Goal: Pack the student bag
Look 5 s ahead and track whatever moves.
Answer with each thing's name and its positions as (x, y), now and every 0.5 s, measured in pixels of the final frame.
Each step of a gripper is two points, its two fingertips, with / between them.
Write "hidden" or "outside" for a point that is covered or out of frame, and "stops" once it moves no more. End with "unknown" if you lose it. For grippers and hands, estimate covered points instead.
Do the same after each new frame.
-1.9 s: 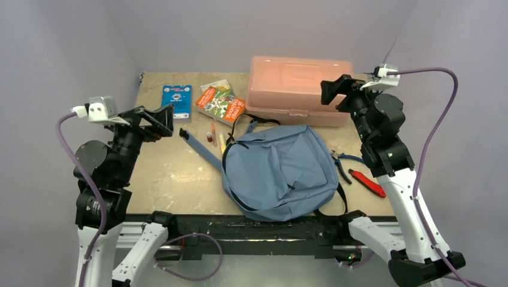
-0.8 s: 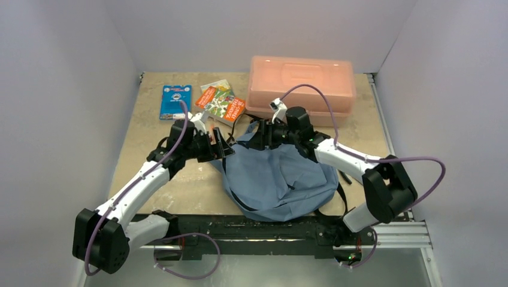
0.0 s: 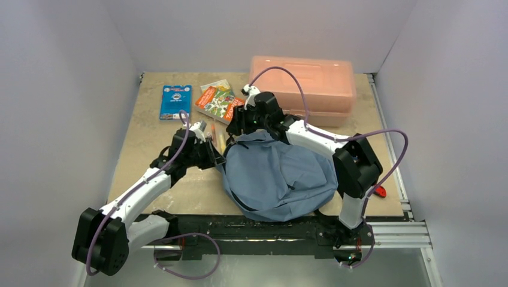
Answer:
robot's left gripper: (223, 160)/(225, 160) (224, 162)/(225, 162) (224, 164)/(225, 163) (225, 164)/(225, 164) (218, 164)/(230, 160) (209, 156)/(224, 152) (211, 154)/(226, 150) (219, 156)/(228, 153) (225, 155)/(226, 155) (227, 156)/(228, 156) (226, 162)/(226, 161)
robot's right gripper: (227, 130)/(236, 127) (226, 142)/(234, 138) (227, 137)/(228, 136) (226, 136)/(226, 136) (221, 147)/(221, 147) (222, 147)/(225, 146) (234, 143)/(238, 143) (235, 145)/(242, 146) (235, 144)/(248, 147) (234, 144)/(243, 149) (236, 136)/(236, 136)

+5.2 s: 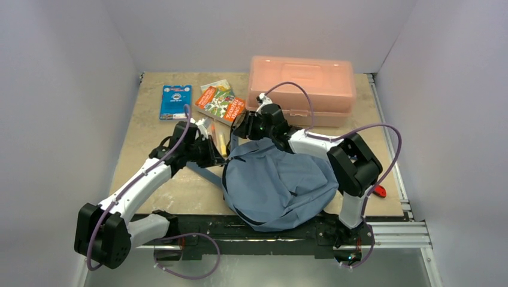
blue backpack: (279, 180) (279, 180) (279, 180) (275, 177) (271, 172) (274, 166) stops
robot's left gripper: (225, 162)/(226, 162) (226, 159)/(226, 159) (226, 160)/(226, 160) (226, 161)/(226, 161) (224, 162)/(224, 162) (223, 185)/(224, 185) (226, 182)/(226, 182) (225, 182)/(226, 182) (229, 190)/(229, 189) (243, 203)/(243, 202) (254, 202)/(254, 202)
robot's right gripper: (234, 133)/(241, 133) (239, 154)/(245, 143) (236, 157)/(238, 146) (231, 159)/(232, 152) (235, 138)/(235, 138) (243, 128)/(252, 124) (222, 145)/(234, 143) (216, 163)/(226, 162) (214, 152)/(214, 152) (222, 152)/(222, 152) (223, 153)/(223, 153)

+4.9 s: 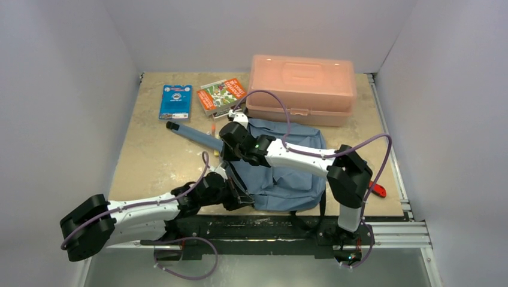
robot's left gripper: (254, 203)/(254, 202) (224, 187)/(239, 184) (195, 142)/(220, 141) (218, 158)/(232, 154) (227, 163)/(227, 163) (228, 164)/(229, 164) (224, 167)/(225, 167) (222, 158)/(236, 153) (234, 156)/(246, 151) (253, 146)/(253, 146) (258, 146)/(259, 146)
robot's right gripper: (223, 153)/(223, 153) (225, 151)/(232, 148) (225, 168)/(237, 161) (230, 176)/(240, 169) (228, 177)/(234, 172) (233, 178)/(233, 178) (247, 175)/(247, 175) (247, 175)/(247, 175) (251, 174)/(251, 174) (256, 171)/(264, 166) (252, 160)/(264, 155)

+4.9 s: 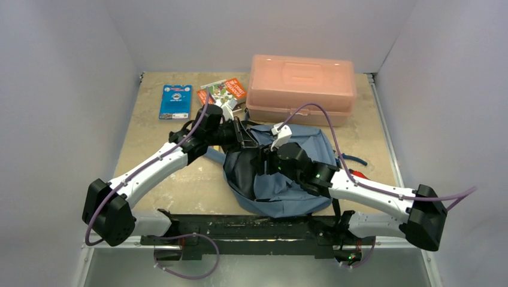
orange and green book: (222, 95) (222, 95) (222, 95) (222, 95) (222, 95) (222, 95) (222, 95) (222, 95) (222, 95) (219, 95) (207, 91)
robot's left gripper: (258, 146)/(259, 145) (259, 146)/(259, 146) (218, 132)/(230, 126) (217, 140)/(228, 130) (252, 159)/(254, 158) (245, 158)/(255, 154) (202, 126)/(213, 112) (197, 120)/(204, 103) (205, 109)/(210, 96) (206, 103)/(207, 100) (190, 93)/(193, 90)
robot's right gripper: (252, 160)/(264, 155) (254, 154)/(263, 152) (264, 158)/(264, 158) (267, 144)/(267, 144) (266, 147)/(266, 147) (269, 146)/(269, 146) stops

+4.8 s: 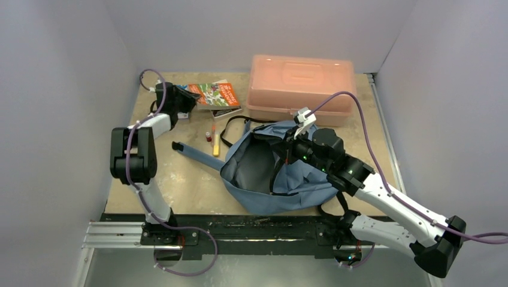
blue backpack: (278, 168) (279, 168) (279, 167) (276, 167) (271, 166) (266, 166) (264, 166) (267, 167) stops
orange and green book: (214, 95) (200, 95) (221, 142) (232, 159) (240, 155) hidden hidden hidden hidden hidden hidden
robot's left gripper: (198, 99)/(199, 96) (176, 93)/(179, 89) (196, 141)/(199, 139) (211, 159)/(214, 157) (223, 150)/(226, 147) (241, 155)/(244, 152) (260, 157)/(263, 155) (259, 164)/(269, 155) (246, 169)/(262, 159) (228, 165)/(248, 167) (240, 161)/(258, 166)
robot's right gripper: (272, 145)/(272, 145) (271, 149)/(271, 149) (264, 149)/(264, 149) (263, 145)/(263, 145) (255, 144)/(255, 144) (248, 140)/(248, 140) (240, 141)/(240, 141) (253, 143)/(253, 143) (265, 141)/(265, 141) (264, 144)/(264, 144) (262, 151)/(262, 151)

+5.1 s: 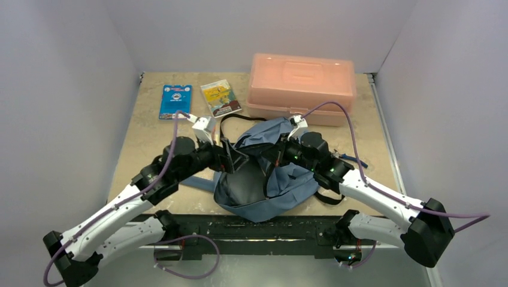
robot's left gripper: (230, 151)/(248, 156) (175, 128)/(190, 114) (152, 107)/(166, 93) (157, 112)/(170, 99) (166, 112)/(171, 106) (170, 115)/(173, 110) (173, 119)/(177, 112) (178, 118)/(181, 110) (179, 115)/(181, 110) (177, 115)/(177, 115) (173, 129)/(176, 124)
robot's right gripper: (262, 152)/(262, 152) (263, 155)/(263, 155) (259, 158)/(262, 156) (248, 149)/(261, 140) (222, 125)/(236, 119) (188, 109)/(202, 104) (187, 110)/(195, 108) (189, 115)/(192, 115) (191, 115)/(192, 115) (193, 117)/(195, 117) (188, 113)/(197, 110)

